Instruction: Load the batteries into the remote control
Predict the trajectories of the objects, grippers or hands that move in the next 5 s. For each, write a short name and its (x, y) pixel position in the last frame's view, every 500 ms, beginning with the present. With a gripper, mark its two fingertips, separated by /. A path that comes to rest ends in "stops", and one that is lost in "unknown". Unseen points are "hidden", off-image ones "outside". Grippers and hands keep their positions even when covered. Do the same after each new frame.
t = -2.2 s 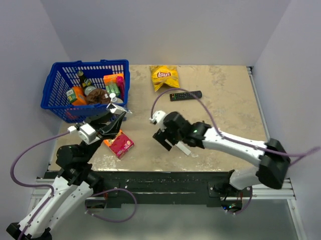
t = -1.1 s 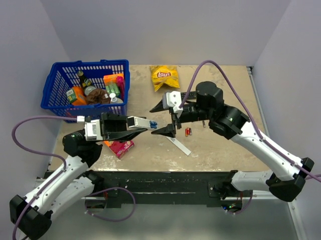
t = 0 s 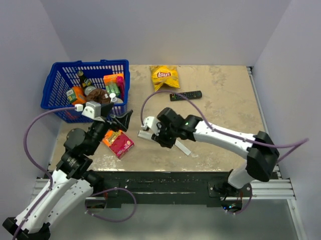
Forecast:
white remote control: (153, 137) (158, 147) (160, 151) stops
white battery cover: (179, 145) (179, 145) (179, 145) (179, 145) (179, 145) (178, 145) (177, 144) (176, 144) (176, 144) (178, 140) (180, 135)
robot's left gripper: (114, 103)/(132, 109) (111, 112)/(128, 111) (114, 112)/(131, 112) (115, 112)/(132, 111) (118, 113)/(135, 113) (119, 113)/(136, 114) (119, 113)/(136, 114) (121, 114)/(137, 115) (124, 115)/(140, 117) stops
robot's right gripper: (162, 144)/(164, 139) (167, 154)/(168, 149) (169, 156)/(170, 151) (172, 143)/(180, 135) (180, 151)/(187, 146) (180, 149)/(185, 145) (181, 144)/(182, 142) (178, 141)/(184, 136) (182, 151)/(190, 145) (182, 149)/(186, 147) (186, 138)/(188, 136)

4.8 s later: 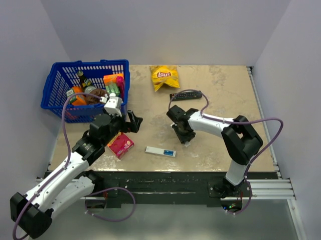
robot's left gripper: (125, 115)/(141, 118) (126, 115)/(142, 118) (126, 115)/(142, 117) (126, 115)/(142, 117) (126, 115)/(142, 118) (126, 115)/(142, 118) (128, 116)/(144, 119) (128, 116)/(144, 120) (128, 115)/(144, 120) (146, 108)/(155, 123) (165, 114)/(163, 129)
robot's right gripper: (185, 142)/(188, 140) (184, 137)/(189, 134) (182, 142)/(189, 138) (183, 142)/(186, 140) (189, 139)/(189, 138) (183, 142)/(188, 139) (184, 145)/(190, 141) (185, 144)/(188, 142) (185, 137)/(186, 137) (186, 123)/(198, 119) (201, 117)/(215, 117)

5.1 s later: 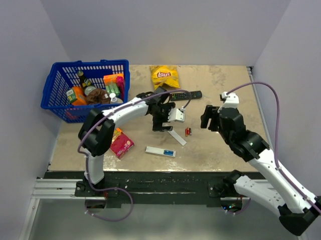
white battery cover: (175, 135) (175, 135) (175, 135) (173, 137) (172, 140) (170, 142) (170, 142) (170, 142) (170, 142) (171, 142) (172, 141)
robot's left gripper: (165, 115)/(163, 131) (171, 120)/(167, 132) (170, 123)/(167, 132) (164, 133)/(164, 137) (159, 138)/(159, 142) (153, 127)/(162, 136) (154, 132)/(162, 134) (153, 137)/(158, 137) (152, 140)/(159, 141) (156, 141)/(161, 142) (158, 138)/(162, 138)
robot's right gripper: (202, 116)/(216, 117) (204, 117)/(219, 118) (206, 117)/(220, 118) (203, 118)/(218, 118) (197, 121)/(210, 121) (185, 133)/(198, 134) (182, 139)/(191, 140) (180, 141)/(187, 142) stops

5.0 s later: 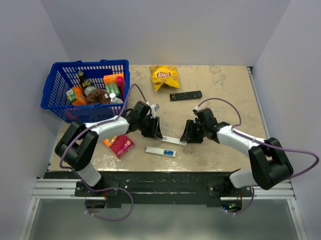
white battery cover: (173, 140) (172, 144) (173, 149) (174, 149) (174, 149) (175, 149) (175, 148) (177, 144) (178, 141) stops
robot's left gripper: (158, 138)/(162, 138) (156, 136)/(161, 137) (155, 137)/(160, 137) (151, 137)/(158, 138) (145, 127)/(153, 128) (141, 123)/(150, 124) (141, 122)/(149, 123) (139, 120)/(147, 121) stops
robot's right gripper: (180, 140)/(186, 142) (180, 140)/(186, 141) (173, 147)/(179, 147) (177, 144)/(184, 144) (177, 144)/(183, 140) (175, 147)/(178, 143) (176, 148)/(177, 147) (179, 143)/(179, 143) (184, 128)/(184, 128) (178, 143)/(185, 135) (177, 146)/(182, 140)

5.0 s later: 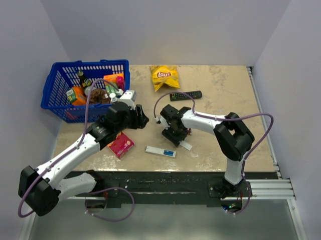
white battery cover: (179, 142) (177, 142) (176, 138) (174, 132) (172, 129) (171, 126) (168, 121) (167, 123) (167, 124) (169, 127) (168, 128)
robot's left gripper: (140, 118)/(148, 119) (140, 120)/(149, 120) (144, 122)/(151, 121) (156, 124)/(162, 122) (162, 123)/(166, 122) (167, 119)/(167, 119) (165, 115)/(165, 115) (166, 119)/(166, 120) (166, 120)/(166, 121) (169, 122)/(169, 123) (168, 124)/(168, 124)
robot's right gripper: (177, 146)/(182, 140) (178, 144)/(180, 141) (176, 139)/(179, 136) (173, 131)/(176, 129) (171, 129)/(173, 127) (170, 127)/(173, 125) (174, 120)/(180, 114) (173, 133)/(171, 123) (175, 133)/(168, 122) (169, 136)/(162, 127) (168, 137)/(162, 130)

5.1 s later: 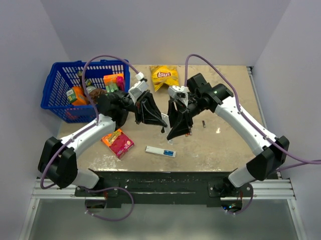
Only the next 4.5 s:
white battery cover: (168, 128) (167, 130) (168, 127) (166, 117) (165, 111) (165, 128) (164, 144) (164, 152) stops
robot's left gripper: (168, 124)/(168, 124) (167, 126)/(167, 126) (169, 113)/(160, 129) (151, 83)/(152, 106) (120, 84)/(136, 93) (117, 123)/(133, 121) (99, 132)/(115, 125) (96, 131)/(112, 124) (98, 129)/(114, 122) (99, 128)/(115, 122)
robot's right gripper: (167, 137)/(162, 132) (166, 139)/(163, 135) (167, 138)/(163, 134) (165, 126)/(165, 122) (164, 124)/(167, 120) (168, 151)/(170, 146) (166, 155)/(167, 150) (166, 154)/(168, 149) (165, 153)/(166, 148) (164, 152)/(165, 147)

